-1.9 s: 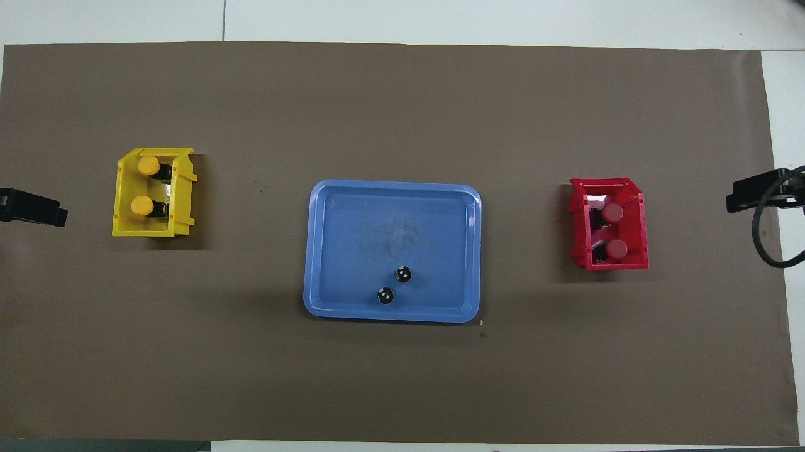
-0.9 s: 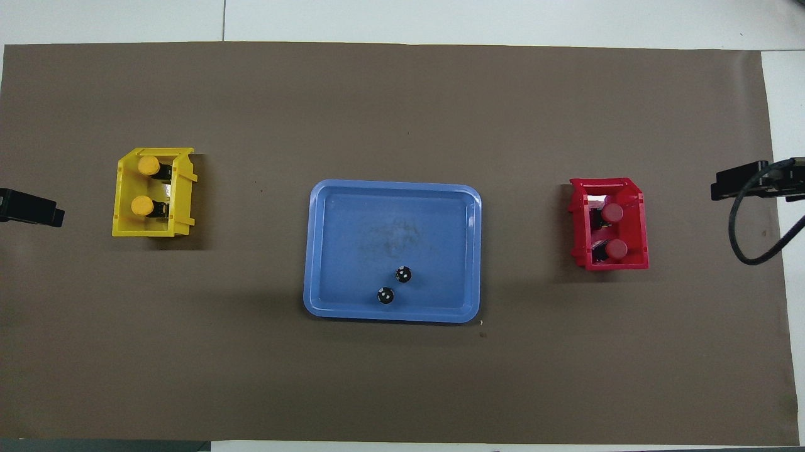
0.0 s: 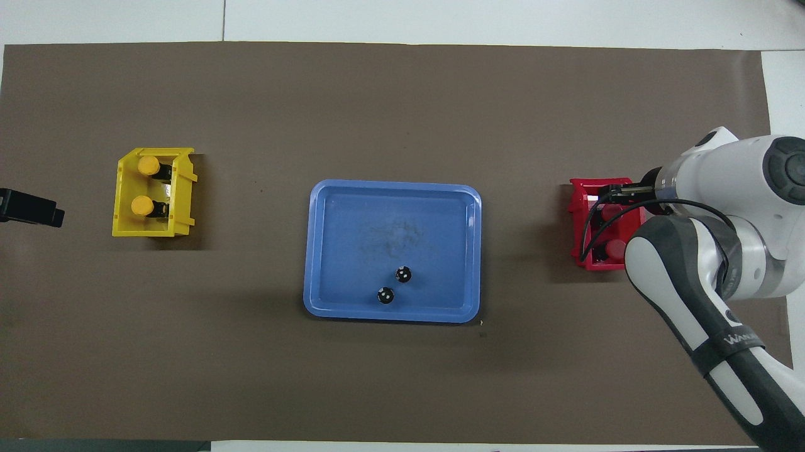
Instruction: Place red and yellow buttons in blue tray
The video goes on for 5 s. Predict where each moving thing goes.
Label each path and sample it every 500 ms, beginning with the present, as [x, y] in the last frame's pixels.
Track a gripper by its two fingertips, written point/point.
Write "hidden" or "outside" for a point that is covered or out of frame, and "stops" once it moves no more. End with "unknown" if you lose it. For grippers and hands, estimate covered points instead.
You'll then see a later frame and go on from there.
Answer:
red button: [609, 215] [609, 215] hidden hidden hidden hidden hidden [404, 217] stops
yellow button: [153, 168] [153, 168] [153, 168] [153, 168] [153, 168] [153, 168] [153, 168] [153, 168] [144, 160] [321, 193] [352, 215]
robot's left gripper: [53, 217]/outside [53, 222]/outside [50, 226]/outside [49, 222]/outside [119, 173]/[66, 168] [144, 160]/[108, 161] [156, 159]/[123, 162] [161, 159]/[132, 162] [144, 145]/[121, 148] [331, 182]/[310, 188] [355, 203]/[336, 209]
robot's right gripper: [640, 197]/[604, 197] [630, 207]/[600, 208] [621, 213]/[598, 214] [635, 199]/[614, 200] [542, 171]/[518, 171] [417, 216]/[396, 214] [417, 217]/[394, 215] [505, 170]/[454, 166] [665, 216]/[616, 220] [645, 237]/[609, 241] [631, 241]/[600, 243]

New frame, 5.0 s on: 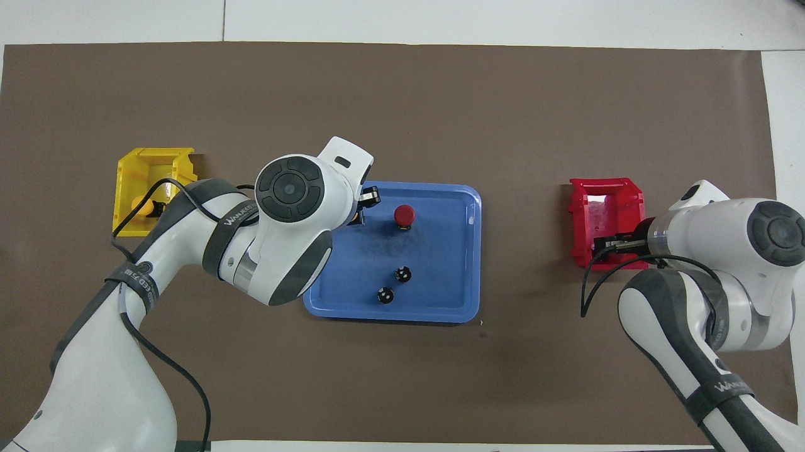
red button: [613, 250] [613, 249] [617, 215] [569, 187] hidden hidden [450, 226] stops
yellow button: [353, 216] [367, 226] stops
yellow button: [148, 207] [148, 207] hidden [148, 207] [148, 207] [148, 207] [148, 207] [152, 184] [282, 217] [312, 219] [325, 221]
robot's left gripper: [355, 203]/[336, 209] [371, 211]/[344, 219] [338, 202]/[287, 214] [155, 174]/[109, 182] [138, 194]/[108, 197] [152, 200]/[124, 202] [154, 198]/[134, 200] [160, 168]/[136, 173] [302, 209]/[280, 214] [321, 207]/[301, 212] [326, 205]/[306, 210]
robot's right gripper: [631, 241]/[600, 244] [625, 247]/[601, 250] [643, 222]/[621, 225] [514, 188]/[491, 187] [466, 213]/[446, 212] [464, 228]/[438, 226] [565, 170]/[511, 159] [733, 168]/[661, 160] [779, 192]/[706, 188] [791, 193]/[719, 187] [797, 194]/[725, 187]

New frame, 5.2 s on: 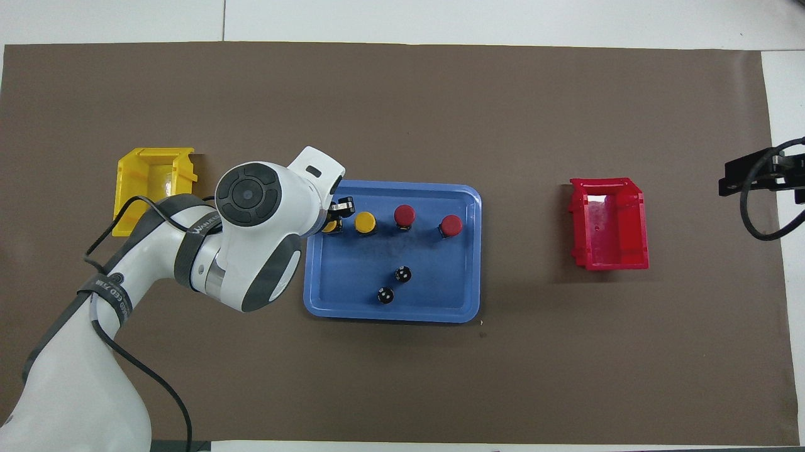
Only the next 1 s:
robot's left gripper: [335, 212]/[315, 217] [338, 211]/[312, 217] [319, 191]/[269, 198]

